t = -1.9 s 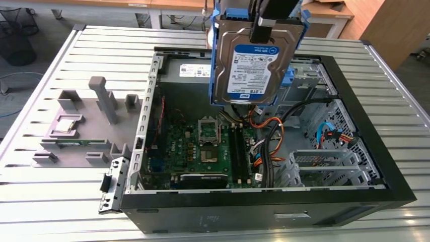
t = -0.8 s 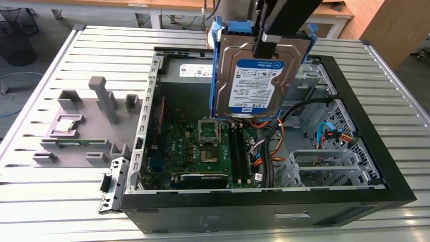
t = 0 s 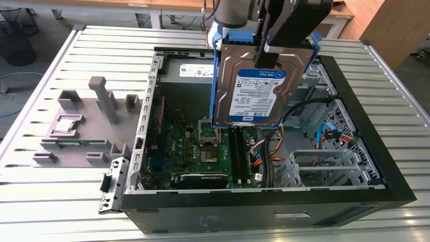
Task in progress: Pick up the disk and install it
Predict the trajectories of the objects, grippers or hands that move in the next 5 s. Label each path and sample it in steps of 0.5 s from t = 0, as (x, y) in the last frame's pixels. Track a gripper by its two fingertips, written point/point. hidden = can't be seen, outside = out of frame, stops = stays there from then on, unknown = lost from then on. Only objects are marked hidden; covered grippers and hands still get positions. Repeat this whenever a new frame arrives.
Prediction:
hard disk in blue caddy: (260, 81) (264, 84) (269, 87) (277, 89) (285, 91) (293, 94) (300, 99) (304, 103) (310, 106) (317, 110) (327, 111)
black two-finger gripper: (265, 67)/(263, 56) (270, 70)/(267, 59) (275, 73)/(272, 62) (285, 76)/(282, 66) (295, 79)/(292, 69) (306, 82)/(302, 72) (314, 88)/(310, 77) (318, 93)/(314, 83) (325, 98)/(321, 87) (334, 101)/(329, 90) (346, 103)/(341, 92)

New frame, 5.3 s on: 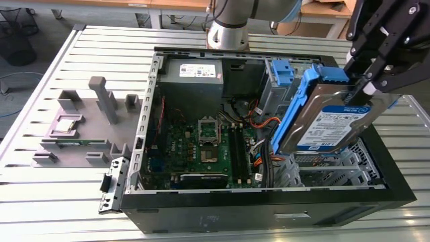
hard disk in blue caddy: (333, 112) (340, 113) (345, 114) (344, 115) (347, 116) (351, 117) (354, 118) (356, 119) (357, 120) (359, 121) (360, 122)
black two-finger gripper: (354, 104)/(349, 93) (363, 105)/(358, 95) (369, 107)/(362, 96) (368, 108)/(362, 97) (371, 109)/(365, 99) (376, 111)/(370, 100) (380, 112)/(374, 101) (382, 113)/(375, 102) (383, 114)/(377, 103) (385, 115)/(379, 104) (387, 116)/(381, 105)

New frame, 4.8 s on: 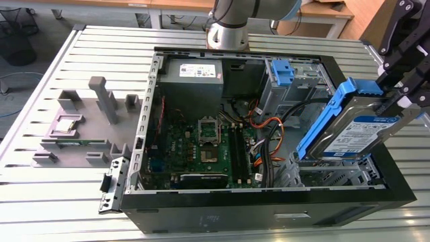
black two-finger gripper: (386, 116)/(380, 105) (388, 116)/(382, 105) (386, 119)/(380, 108) (384, 120)/(378, 110) (383, 122)/(377, 111) (383, 123)/(377, 112) (383, 124)/(377, 113) (382, 125)/(376, 114) (380, 124)/(374, 113) stops

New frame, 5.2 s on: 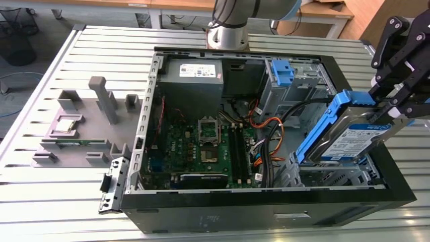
hard disk in blue caddy: (355, 128) (354, 129) (352, 130) (351, 132) (349, 134) (346, 136) (344, 138) (342, 140) (339, 143) (337, 145) (336, 147)
black two-finger gripper: (378, 125)/(372, 114) (376, 126)/(370, 115) (375, 127)/(369, 116) (373, 128)/(367, 117) (370, 131)/(364, 120) (367, 133)/(361, 123) (363, 136)/(358, 125) (360, 139)/(355, 128) (356, 142)/(351, 131) (353, 145)/(348, 134) (351, 146)/(347, 135)

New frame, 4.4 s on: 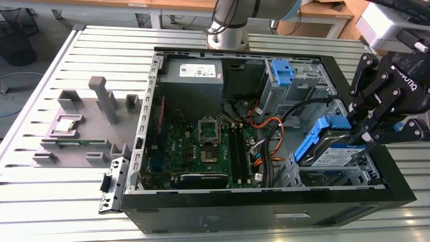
hard disk in blue caddy: (337, 145) (336, 146) (335, 148) (324, 161) (315, 171) stops
black two-finger gripper: (353, 145)/(349, 134) (352, 145)/(347, 135) (351, 147)/(344, 133) (352, 148)/(342, 130) (351, 149)/(341, 128) (349, 151)/(338, 131) (344, 153)/(335, 134) (342, 155)/(332, 136) (340, 156)/(331, 137) stops

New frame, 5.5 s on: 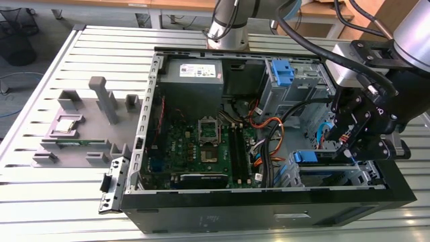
black two-finger gripper: (337, 158)/(329, 139) (337, 158)/(329, 139) (337, 158)/(329, 139) (338, 158)/(329, 139) (339, 156)/(330, 138) (338, 154)/(329, 137) (336, 151)/(328, 134) (335, 147)/(328, 128) (333, 144)/(326, 126) (335, 143)/(328, 124) (339, 143)/(332, 124)

